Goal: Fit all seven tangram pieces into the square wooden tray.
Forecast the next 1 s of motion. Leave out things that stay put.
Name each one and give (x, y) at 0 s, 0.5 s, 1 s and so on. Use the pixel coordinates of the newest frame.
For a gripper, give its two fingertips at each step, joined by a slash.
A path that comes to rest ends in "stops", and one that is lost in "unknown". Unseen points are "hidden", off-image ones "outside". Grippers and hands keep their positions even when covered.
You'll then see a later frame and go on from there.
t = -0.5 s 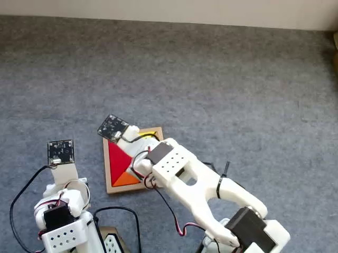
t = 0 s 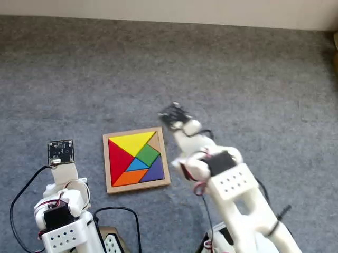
right gripper: (193, 157)/(186, 162) (226, 181)/(218, 183) (238, 193)/(231, 193)

